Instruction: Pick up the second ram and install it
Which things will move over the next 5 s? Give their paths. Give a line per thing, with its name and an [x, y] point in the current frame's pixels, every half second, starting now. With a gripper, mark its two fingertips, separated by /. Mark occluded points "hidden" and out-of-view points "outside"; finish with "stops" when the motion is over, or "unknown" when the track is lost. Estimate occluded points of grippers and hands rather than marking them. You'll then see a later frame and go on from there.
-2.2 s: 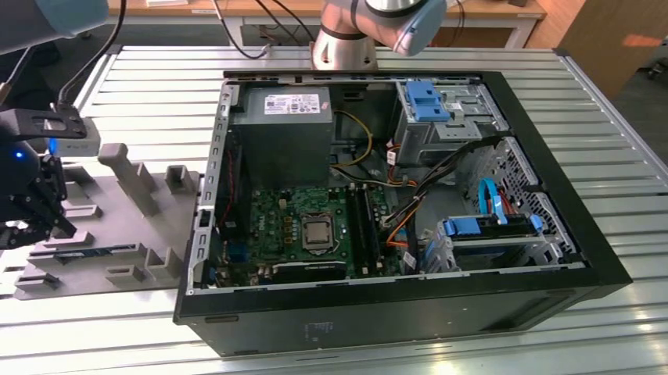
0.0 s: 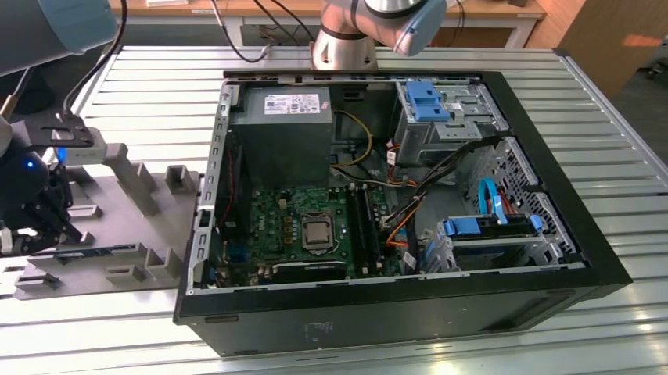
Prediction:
black robot gripper: [76, 242]/[79, 236] [74, 247]/[81, 231] [72, 253]/[83, 225] [73, 254]/[84, 226] [75, 256]/[86, 229] [78, 259]/[89, 232] stops

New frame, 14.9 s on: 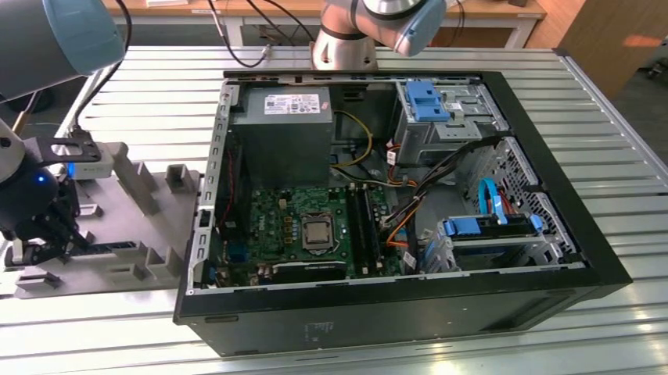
RAM stick: [82, 250] [79, 247] [75, 243] [72, 240] [71, 240] [71, 239] [70, 239] [65, 234] [58, 229] [48, 220] [38, 212]
black robot gripper: [85, 248]/[87, 245] [81, 244]/[83, 241] [77, 241]/[79, 238] [74, 238]/[76, 235] [73, 238]/[75, 235] [73, 237]/[75, 234] [72, 237]/[74, 233] [67, 232]/[69, 229] [61, 226]/[63, 223] [51, 218]/[53, 215] [41, 210]/[43, 207]

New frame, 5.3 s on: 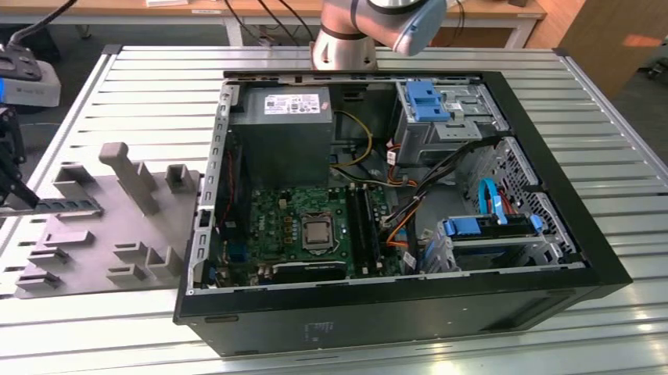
RAM stick: [31, 207] [19, 197] [10, 187] [3, 178] [2, 169] [1, 161] [1, 157] [3, 156] [5, 156] [7, 156] [17, 155]
black robot gripper: [34, 205]/[37, 202] [23, 195]/[25, 192] [14, 185]/[16, 182] [5, 175]/[7, 172] outside outside outside outside outside outside [21, 151]/[23, 148]

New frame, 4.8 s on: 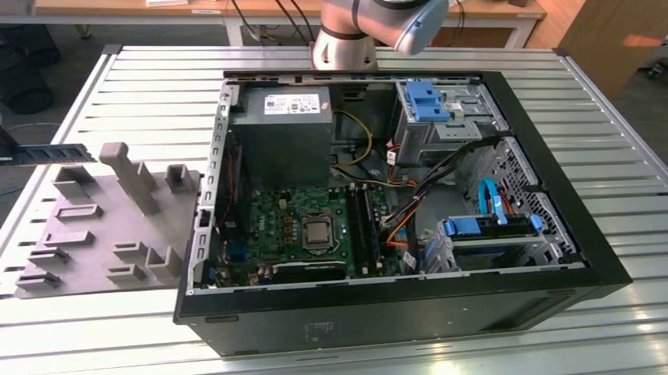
RAM stick: [8, 155] [29, 155] [51, 154] [72, 154] [93, 153] [115, 152] [135, 152] [151, 152] [164, 151] [181, 151] [198, 151]
black robot gripper: [12, 151]/[15, 148] [33, 150]/[35, 147] [54, 150]/[56, 147] [75, 149]/[77, 146] [96, 149]/[98, 146] [117, 148]/[119, 145] [136, 148]/[138, 145] [152, 148]/[154, 144] [166, 147]/[168, 144] [183, 147]/[185, 144] [200, 147]/[202, 143]

